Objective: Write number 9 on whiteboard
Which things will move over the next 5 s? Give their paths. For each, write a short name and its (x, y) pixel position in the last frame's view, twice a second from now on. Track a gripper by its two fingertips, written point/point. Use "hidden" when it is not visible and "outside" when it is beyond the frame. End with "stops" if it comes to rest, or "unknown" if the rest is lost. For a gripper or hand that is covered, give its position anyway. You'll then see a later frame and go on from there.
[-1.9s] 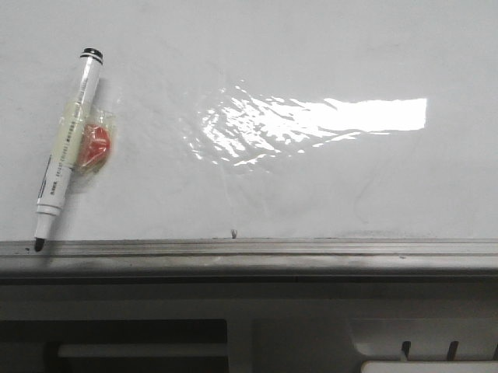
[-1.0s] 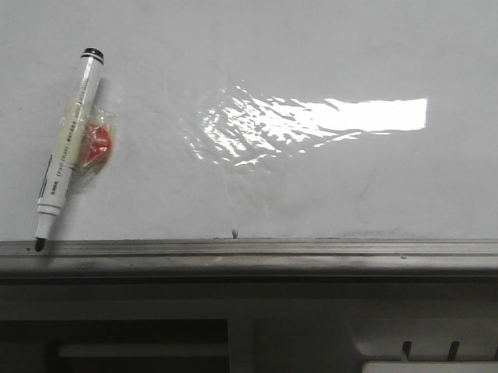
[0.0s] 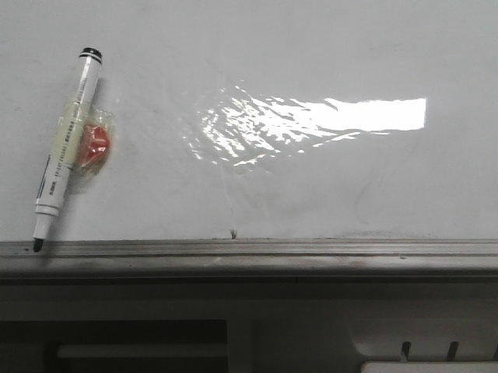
white marker with red magnet: (72, 148) (72, 148) (72, 148) (72, 148) (73, 148) (89, 149) (130, 143) (161, 134) (170, 128) (177, 124) (182, 116)
left gripper: outside outside outside (63, 166)/(16, 155) (93, 173)/(39, 161) (96, 184)/(61, 170) (129, 181)/(102, 157) (157, 175)/(133, 141) (166, 166)/(142, 130) (165, 160)/(142, 122) (125, 100)/(91, 74)
right gripper: outside outside outside outside outside (486, 90)/(496, 93) (316, 76)/(357, 78) (184, 75)/(244, 74) (178, 93)/(232, 89) (184, 93)/(232, 88) (187, 88)/(232, 82)

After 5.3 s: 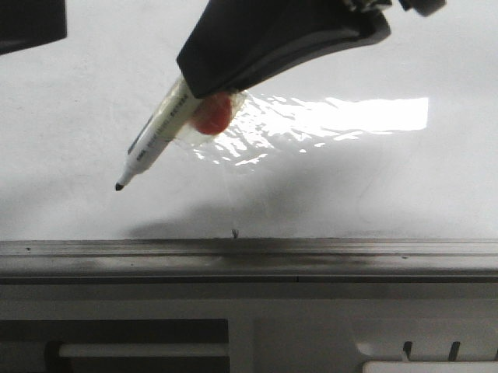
white marker with red magnet: (182, 108) (225, 54) (268, 0) (273, 0) (277, 0) (254, 25) (214, 66) (182, 89) (155, 94) (119, 87) (52, 116)
left gripper: (66, 17)/(16, 9) (42, 12)/(8, 5) (17, 8)/(0, 0) (16, 6)/(0, 0) (16, 5)/(0, 0) (41, 37)/(23, 25) (84, 93)/(61, 66) (117, 135)/(93, 104) (137, 157)/(112, 130) (113, 139)/(86, 125) (59, 149)/(33, 145)
right gripper: (187, 79)/(232, 75) outside outside outside outside outside (212, 31)/(258, 40) (192, 38)/(243, 48) (157, 41)/(223, 57) (130, 9)/(226, 51) (152, 0)/(226, 37)

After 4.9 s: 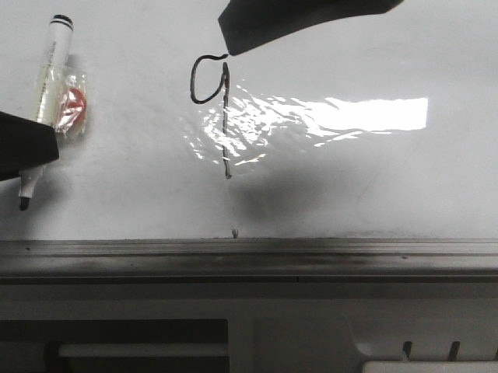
white marker with red magnet: (51, 109) (56, 125) stops
left gripper: (57, 143)/(31, 138) (67, 160)/(19, 126) (75, 161)/(10, 107) (73, 113)/(21, 110) outside outside outside outside outside outside outside

